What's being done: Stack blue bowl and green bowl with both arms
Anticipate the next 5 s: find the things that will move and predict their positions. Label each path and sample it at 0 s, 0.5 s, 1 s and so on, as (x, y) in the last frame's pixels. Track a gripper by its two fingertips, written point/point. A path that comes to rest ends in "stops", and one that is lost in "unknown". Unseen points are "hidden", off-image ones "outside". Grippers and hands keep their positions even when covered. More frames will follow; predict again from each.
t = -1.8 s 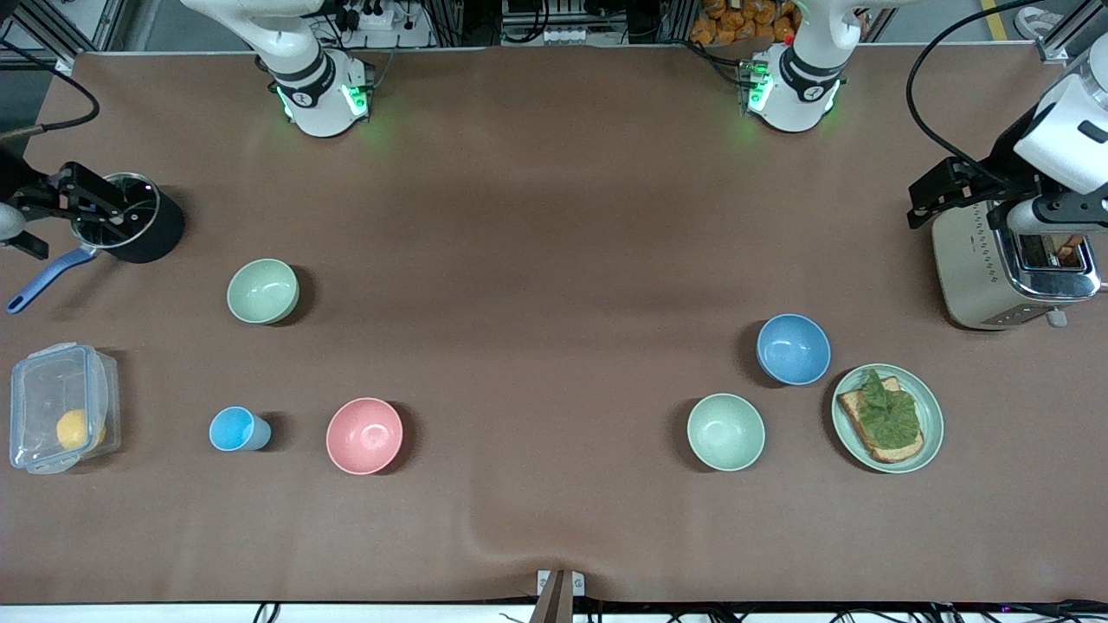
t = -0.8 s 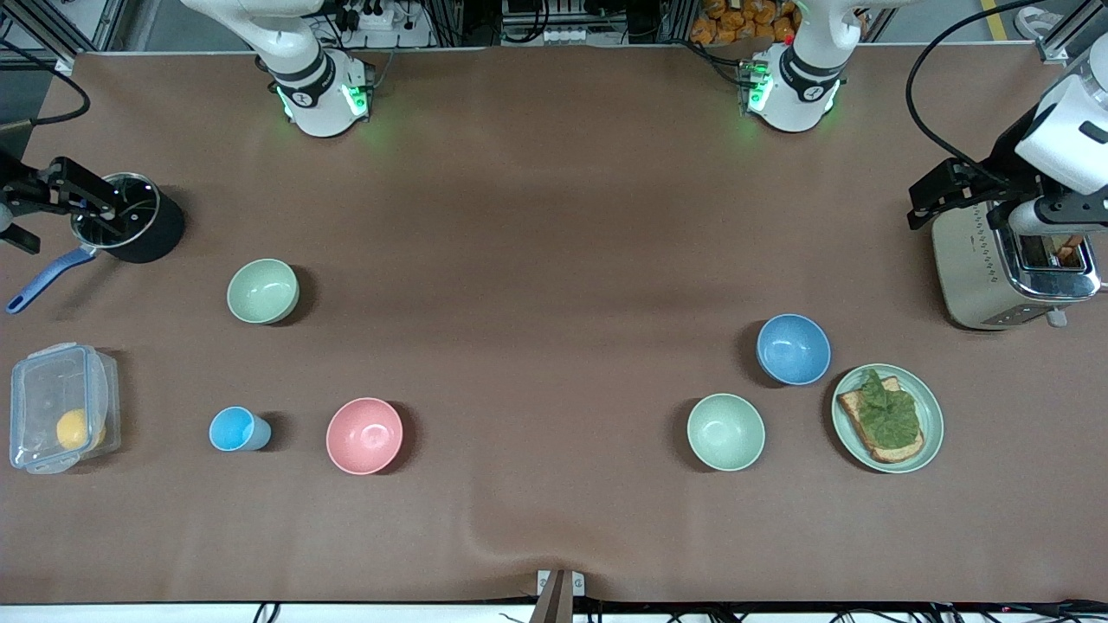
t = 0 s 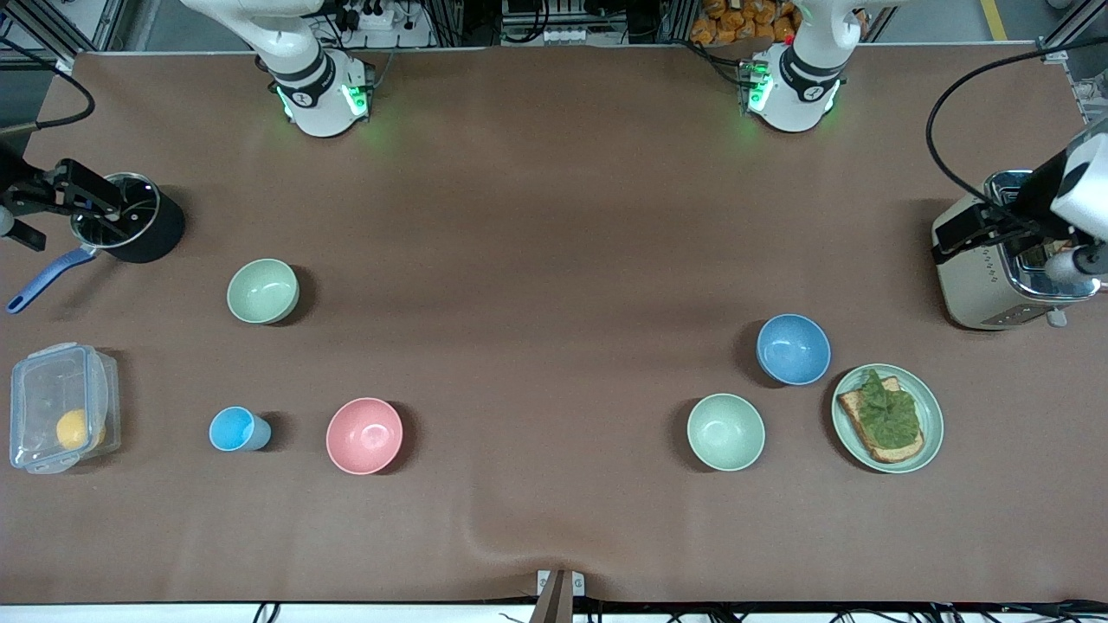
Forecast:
blue bowl: (793, 350) (793, 350) (793, 350) (793, 350) (793, 350) (793, 350) (793, 350) (790, 350) (788, 353) (796, 360) (815, 363)
robot's left gripper: (937, 259)/(1004, 252) (900, 290)/(963, 283) (874, 314)/(933, 307) (855, 343)/(911, 339) (834, 358)/(884, 353) (817, 352)/(864, 349) (808, 346)/(855, 343) (799, 350)/(836, 347) (809, 351)/(814, 350) (833, 363)/(836, 362) (853, 363)/(856, 363)
robot's right gripper: (48, 244)/(125, 230) (52, 243)/(128, 229) (72, 255)/(144, 241) (94, 275)/(158, 264) (100, 291)/(158, 285) (129, 272)/(178, 269) (158, 284)/(205, 282) (172, 278)/(216, 273) (191, 292)/(233, 286) (202, 304)/(242, 297) (220, 301)/(249, 295)

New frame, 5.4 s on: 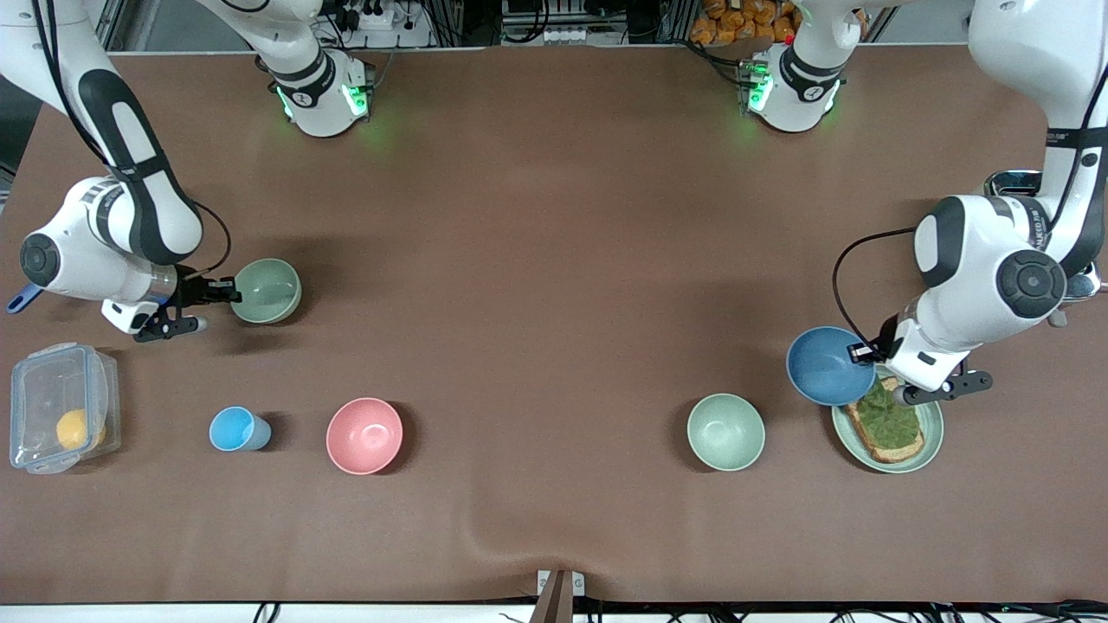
green bowl: (265, 291) (296, 287) (340, 282) (383, 278) (442, 277) (502, 277) (526, 272) (538, 272) (540, 275) (533, 269) (531, 267)
blue bowl: (829, 365) (827, 373) (812, 378) (797, 383) (770, 368) (741, 350) (714, 330) (694, 315) (679, 303) (640, 287) (610, 272)
robot's left gripper: (859, 360)/(863, 359) (850, 368)/(853, 368) (841, 377)/(844, 376) (828, 379)/(831, 378) (787, 361)/(790, 360) (766, 340)/(769, 339) (736, 318)/(739, 317) (722, 302)/(724, 301) (707, 297)/(710, 296) (666, 281)/(668, 280) (641, 269)/(645, 269)
robot's right gripper: (234, 299)/(240, 297) (242, 296)/(243, 296) (271, 290)/(272, 289) (348, 275)/(349, 275) (427, 263)/(429, 264) (478, 258)/(479, 259) (514, 250)/(515, 251) (521, 254)/(522, 255) (521, 254)/(522, 256) (511, 241)/(524, 255) (485, 245)/(510, 280)

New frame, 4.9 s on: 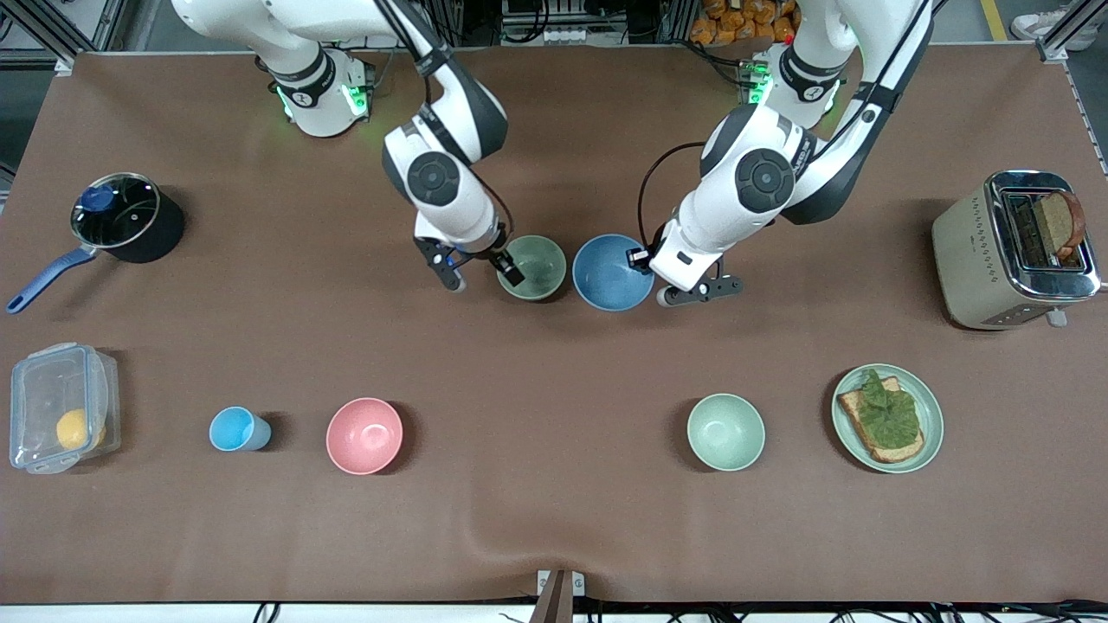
blue bowl: (613, 272) (593, 269) (562, 257) (550, 260) (543, 261) (537, 262) stops
robot's left gripper: (643, 269)/(646, 268) (620, 266)/(623, 265) (591, 250)/(594, 250) (578, 255)/(581, 254) (557, 250)/(559, 250) (557, 252)/(560, 251) (552, 257)/(566, 254) (549, 285)/(593, 272) (630, 340)/(678, 320) (726, 335)/(783, 318) (788, 299)/(852, 286)
robot's right gripper: (490, 242)/(516, 276) (471, 252)/(490, 291) (484, 259)/(501, 298) (486, 260)/(502, 298) (491, 259)/(507, 297) (491, 260)/(507, 298) (491, 260)/(507, 298) (492, 260)/(508, 298) (491, 258)/(508, 295) (459, 249)/(482, 284) (396, 235)/(425, 268)

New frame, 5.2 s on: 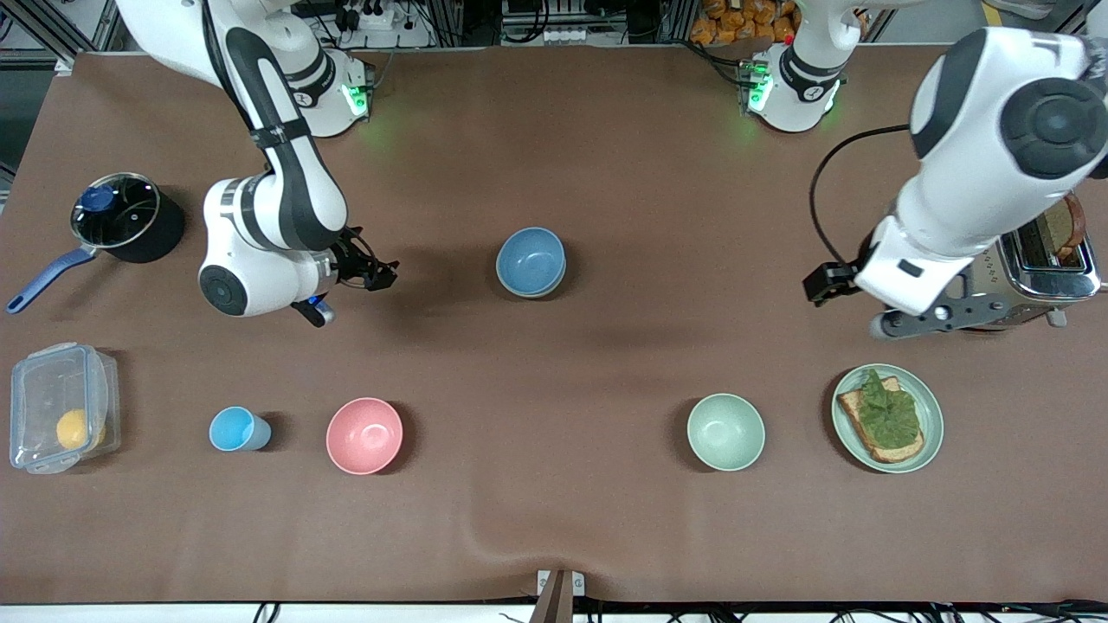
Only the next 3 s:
robot's left gripper: (816, 300)/(881, 288) (889, 262)/(956, 253) (891, 228)/(961, 223) (897, 228)/(968, 226) (896, 225)/(968, 226) (906, 222)/(979, 223) (918, 220)/(991, 220)
robot's right gripper: (363, 232)/(397, 263) (282, 233)/(321, 263) (228, 233)/(273, 263) (164, 222)/(218, 243) (120, 221)/(176, 240) (121, 230)/(181, 243) (108, 229)/(170, 238)

